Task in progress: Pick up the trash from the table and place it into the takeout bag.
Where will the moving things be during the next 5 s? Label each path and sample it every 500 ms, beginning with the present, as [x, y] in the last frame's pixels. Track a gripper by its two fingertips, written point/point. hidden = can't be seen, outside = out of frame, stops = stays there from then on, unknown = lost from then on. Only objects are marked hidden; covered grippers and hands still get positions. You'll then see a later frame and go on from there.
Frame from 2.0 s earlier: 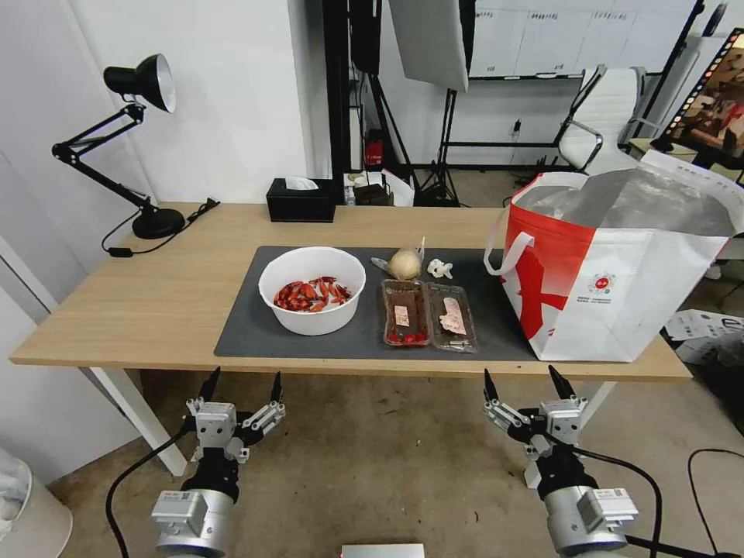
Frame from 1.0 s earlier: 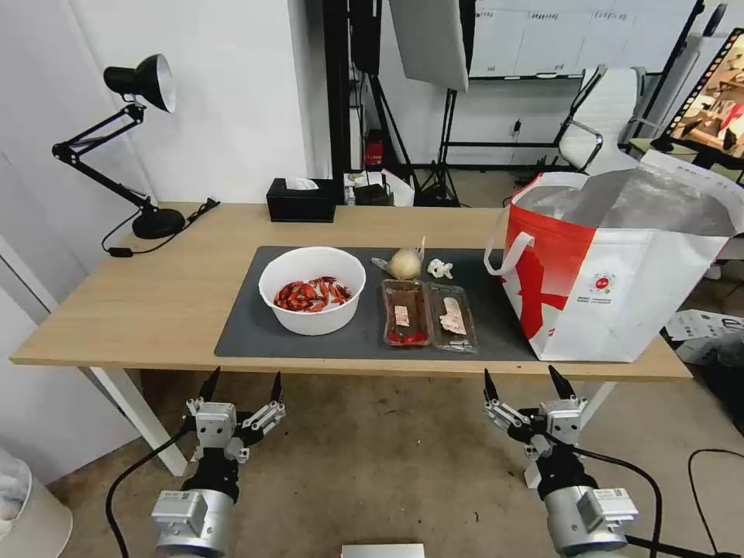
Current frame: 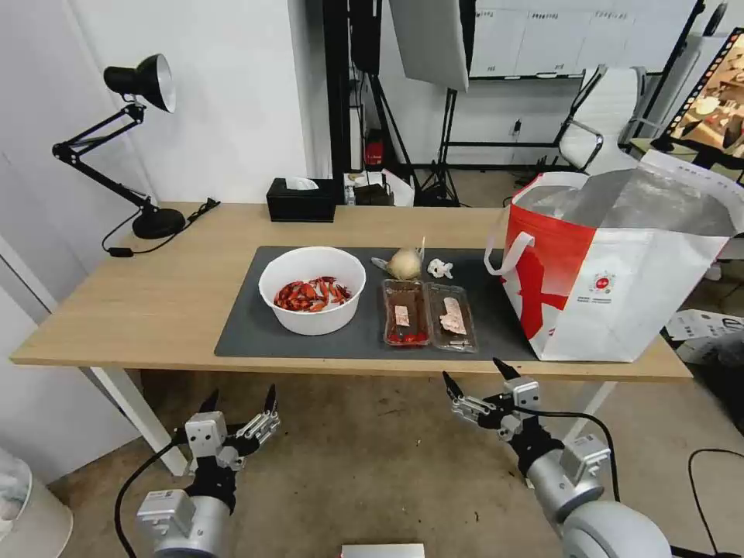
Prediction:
clear plastic clamshell food box: [428, 316] [428, 316] [428, 316] [428, 316] [428, 315] [424, 314] [418, 313] [406, 311] [398, 312] stops
robot's left gripper: [215, 393]/[273, 387] [219, 400]/[276, 393] [220, 402]/[277, 396] [220, 406]/[276, 400] [218, 408]/[275, 402] [217, 410]/[274, 404] [215, 409]/[272, 403] [217, 409]/[273, 403] [216, 409]/[272, 403] [215, 404]/[271, 398] [223, 395]/[278, 390]
robot's right gripper: [496, 361]/[446, 374] [482, 362]/[443, 346] [456, 359]/[434, 323] [455, 356]/[436, 317] [453, 355]/[436, 316] [452, 354]/[436, 315] [456, 339]/[439, 301] [439, 299]/[411, 274] [418, 332]/[392, 302] [422, 265]/[385, 259] [406, 266]/[387, 274]

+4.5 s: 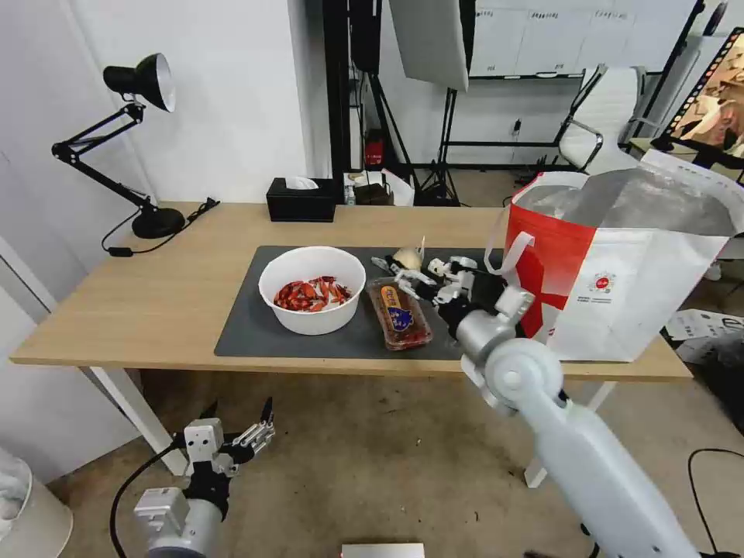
robot's left gripper: [215, 404]/[271, 398] [223, 395]/[278, 390] [244, 392]/[294, 388] [252, 377]/[300, 375] [273, 354]/[317, 353] [278, 360]/[318, 359] [314, 342]/[347, 333] [334, 339]/[365, 327] [350, 337]/[382, 323] [371, 336]/[405, 322] [377, 335]/[404, 324]
robot's right gripper: [422, 265]/[385, 259] [406, 266]/[387, 274] [392, 281]/[391, 282] [400, 290]/[400, 290] [409, 292]/[408, 292] [399, 293]/[399, 293] [395, 298]/[395, 298] stops

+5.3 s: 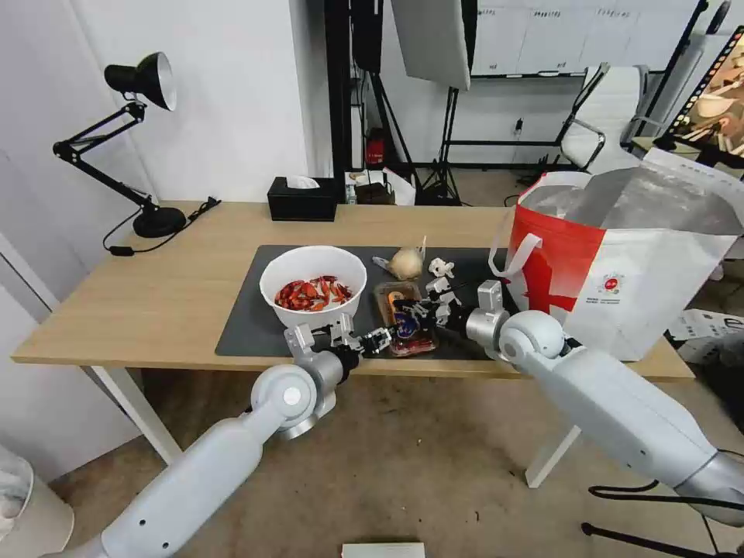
clear plastic clamshell food box: [403, 317] [401, 317] [405, 274] [388, 163] [558, 91] [609, 142] hidden hidden hidden hidden hidden
robot's left gripper: [382, 334]/[397, 328] [391, 327]/[391, 327] [391, 283]/[391, 283] [372, 182]/[372, 182] [539, 115]/[539, 115] [578, 157]/[578, 157] [602, 133]/[622, 154] [480, 141]/[532, 173] [343, 243]/[391, 269] [287, 325]/[336, 345] [284, 362]/[334, 377]
robot's right gripper: [396, 303]/[396, 303] [399, 292]/[399, 292] [456, 236]/[437, 236] [482, 301]/[438, 313] [484, 328]/[437, 344] [476, 342]/[429, 360] [477, 346]/[430, 362] [508, 331]/[457, 344] [507, 332]/[455, 344] [533, 341]/[479, 347] [531, 369]/[478, 373]

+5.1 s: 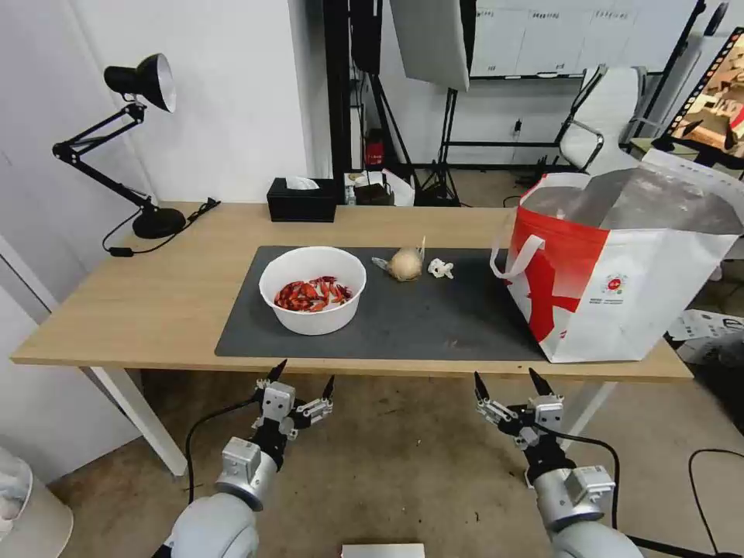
robot's right gripper: [530, 371]/[477, 375] [527, 376]/[474, 380] [476, 309]/[428, 319] [462, 266]/[414, 266] [472, 246]/[428, 236] [472, 258]/[430, 250] [480, 265]/[439, 259] [478, 265]/[437, 261] [470, 265]/[430, 264] stops

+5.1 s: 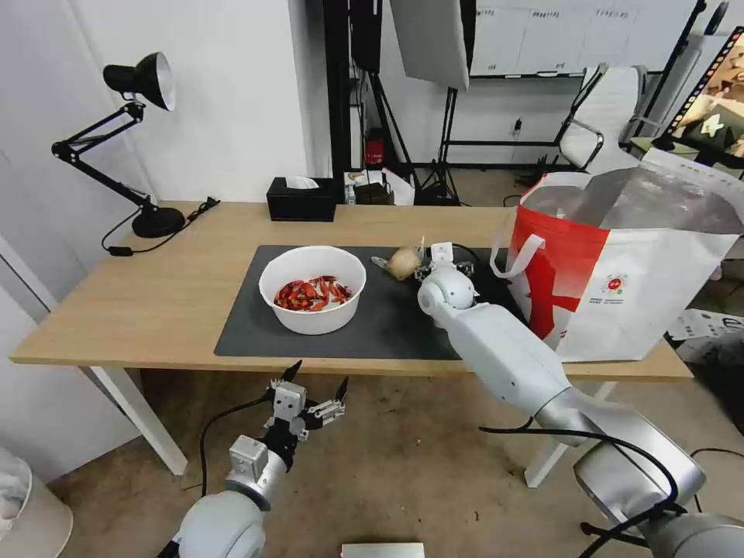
crumpled white tissue: hidden hidden hidden hidden [486, 193] [585, 163] [623, 170] hidden hidden hidden hidden
robot's left gripper: [299, 363]/[347, 379] [299, 363]/[348, 379] [300, 363]/[349, 379] [300, 358]/[350, 374] [299, 357]/[348, 373] [298, 360]/[348, 375] [300, 360]/[349, 377] [296, 352]/[346, 367] [278, 353]/[329, 364] [275, 369]/[326, 381] [278, 369]/[328, 381]
robot's right gripper: [464, 264]/[426, 268] [451, 269]/[432, 270] [443, 277]/[442, 277] [461, 247]/[461, 247] [488, 191]/[487, 191] [603, 164]/[602, 163] [632, 189]/[599, 183] [553, 173]/[499, 164] [504, 281]/[454, 295] [515, 365]/[465, 373] [511, 371]/[462, 379]

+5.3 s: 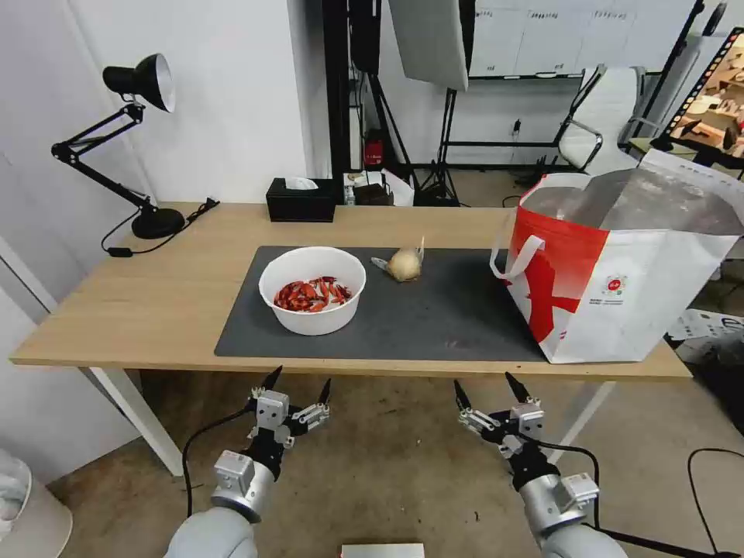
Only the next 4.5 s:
plastic-wrapped onion: [405, 264] [405, 264] [405, 264] [405, 264] [405, 264] [407, 264] [409, 264] [421, 246] [448, 201] [574, 155]
robot's right gripper: [506, 374]/[456, 382] [460, 271]/[413, 283] [440, 240]/[395, 248] [431, 228]/[389, 232] [433, 246]/[394, 253] [430, 256]/[393, 263] [421, 262]/[399, 266] [414, 260]/[410, 261] [461, 195]/[458, 196] [586, 148]/[583, 148]

